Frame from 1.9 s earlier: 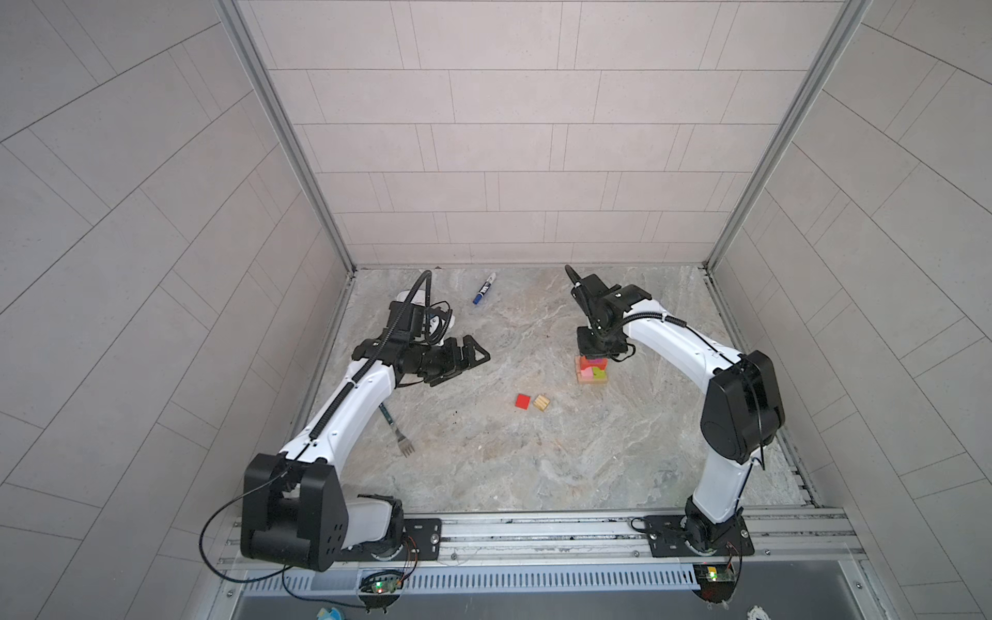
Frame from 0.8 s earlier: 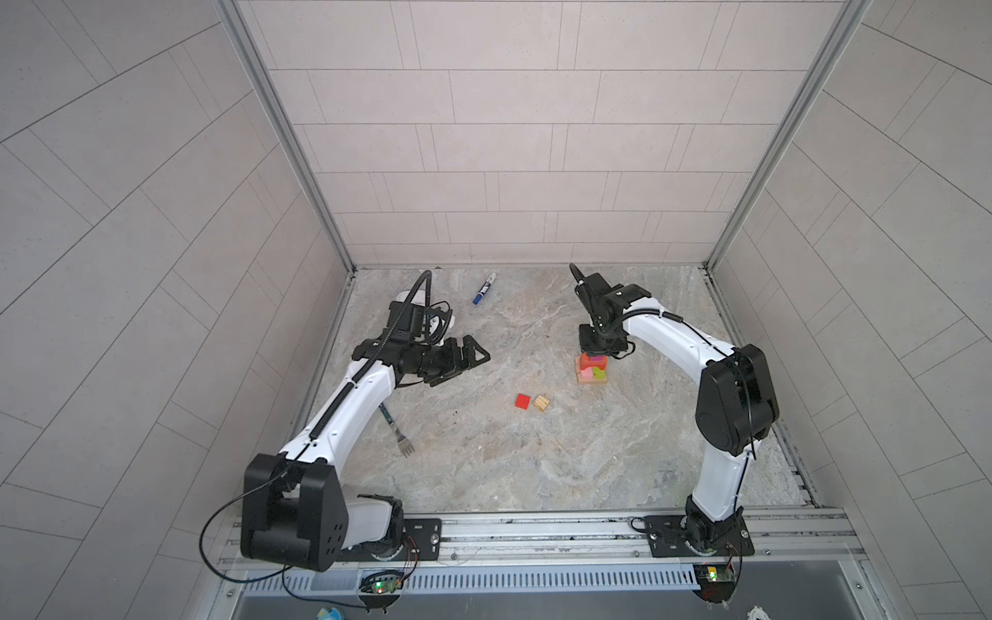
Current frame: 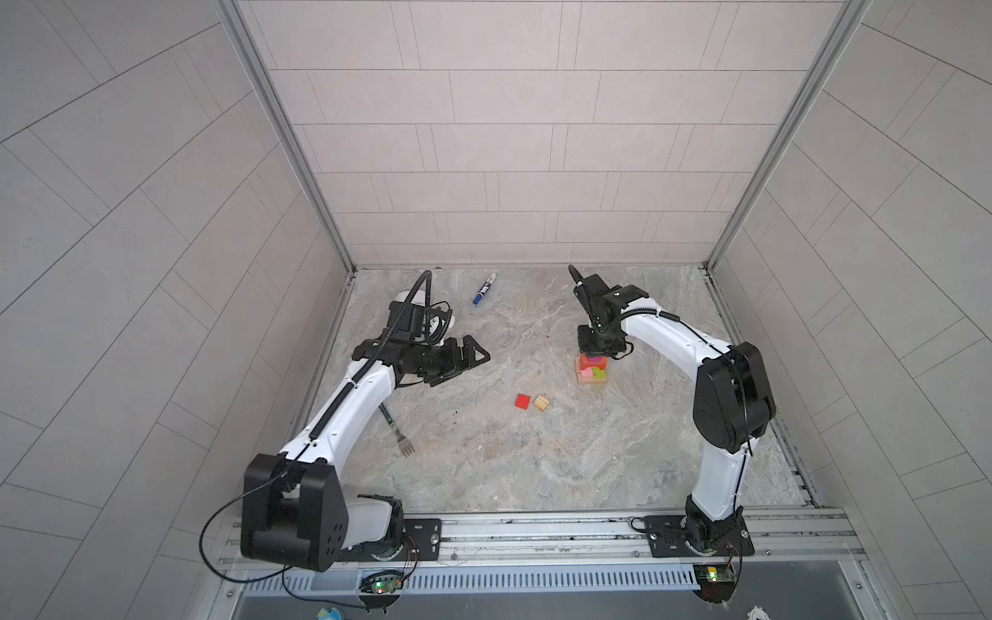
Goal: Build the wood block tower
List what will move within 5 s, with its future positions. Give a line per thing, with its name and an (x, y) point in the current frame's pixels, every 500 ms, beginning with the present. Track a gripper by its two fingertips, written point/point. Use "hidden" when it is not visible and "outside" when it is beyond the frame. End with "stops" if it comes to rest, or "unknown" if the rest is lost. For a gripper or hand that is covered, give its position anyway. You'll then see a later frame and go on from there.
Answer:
right gripper: (586, 355)/(605, 355) (586, 355)/(605, 355) (586, 355)/(605, 355) (585, 355)/(605, 355) (585, 352)/(608, 352) (576, 367)/(596, 370) (551, 398)/(568, 407) (536, 404)/(553, 413) stops

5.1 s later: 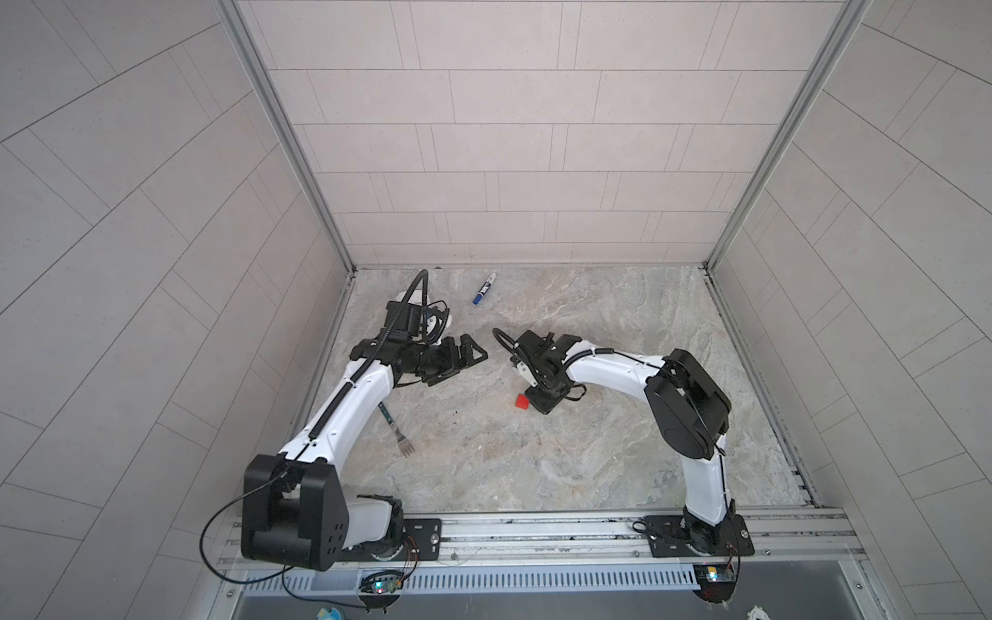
right gripper: (533, 398)/(547, 409) (532, 392)/(546, 403) (534, 383)/(550, 391) (562, 361)/(579, 366) (579, 355)/(598, 357) stops

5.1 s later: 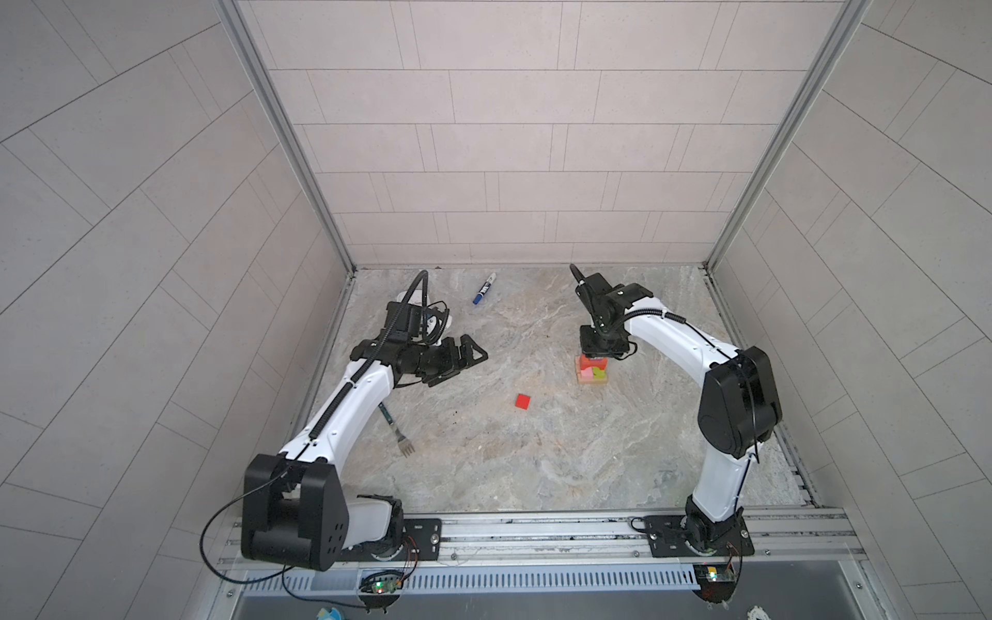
right gripper: (586, 353)/(605, 355) (587, 350)/(609, 352) (566, 369)/(588, 367) (535, 392)/(557, 386) (519, 401)/(542, 397) (511, 406)/(535, 403) (511, 406)/(534, 403) (513, 406)/(533, 403) (516, 405)/(533, 402) (520, 399)/(537, 396) (542, 378)/(559, 375)

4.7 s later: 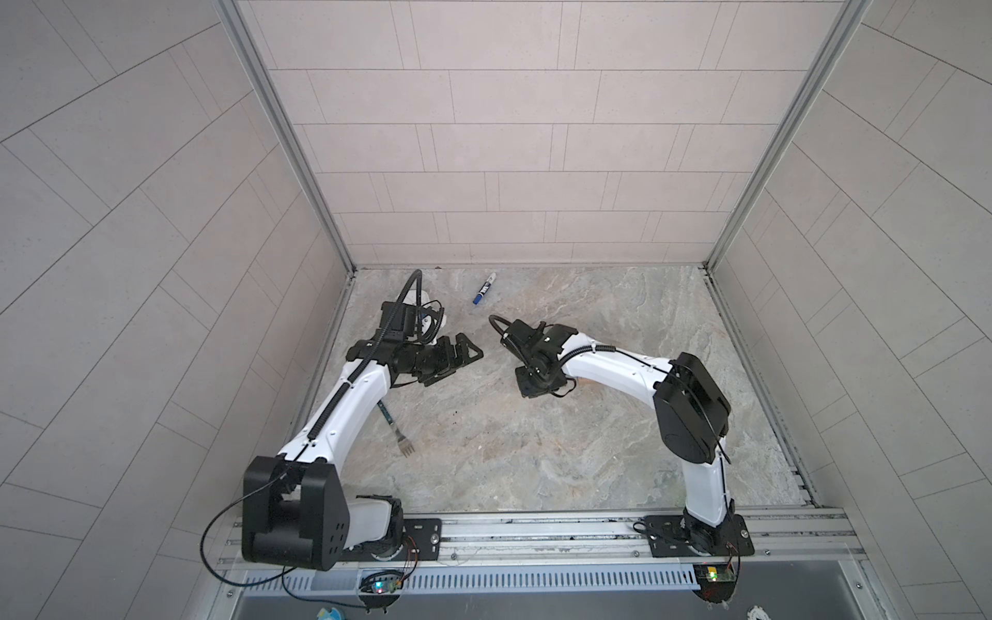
right gripper: (522, 395)/(539, 392) (555, 366)/(572, 364) (584, 350)/(601, 350) stops

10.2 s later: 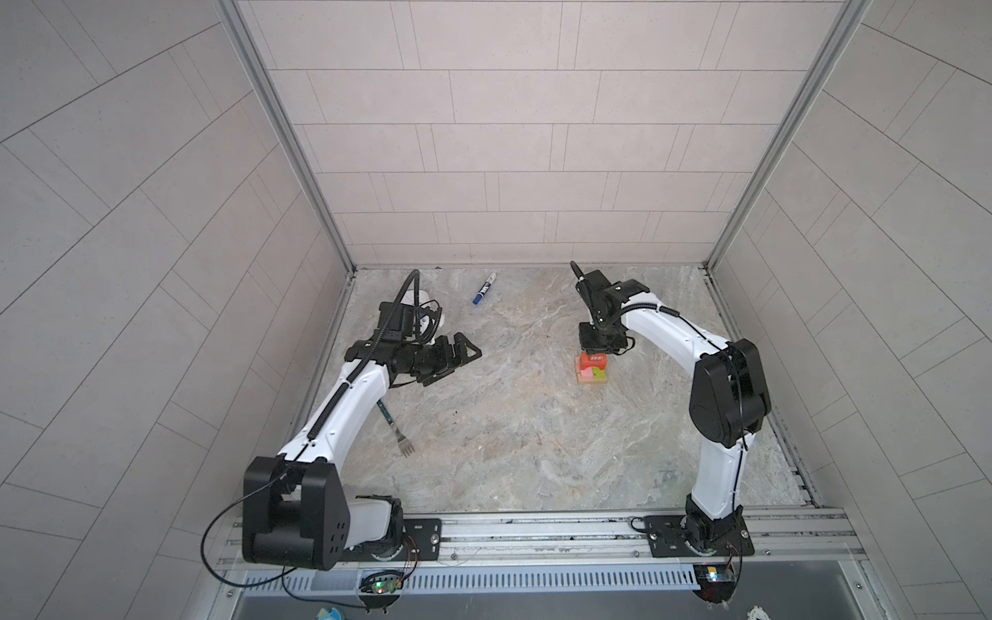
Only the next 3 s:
left gripper: (481, 353)/(460, 333) (481, 353)/(460, 333) (478, 352)/(459, 332) (462, 349)/(448, 328) (442, 358)/(432, 335) (443, 367)/(425, 359) (437, 357)/(395, 354)
right gripper: (584, 352)/(606, 352) (582, 348)/(606, 347) (584, 341)/(610, 339) (611, 332)/(633, 331) (647, 350)/(671, 356) (657, 366)/(688, 367) (650, 359)/(694, 364)

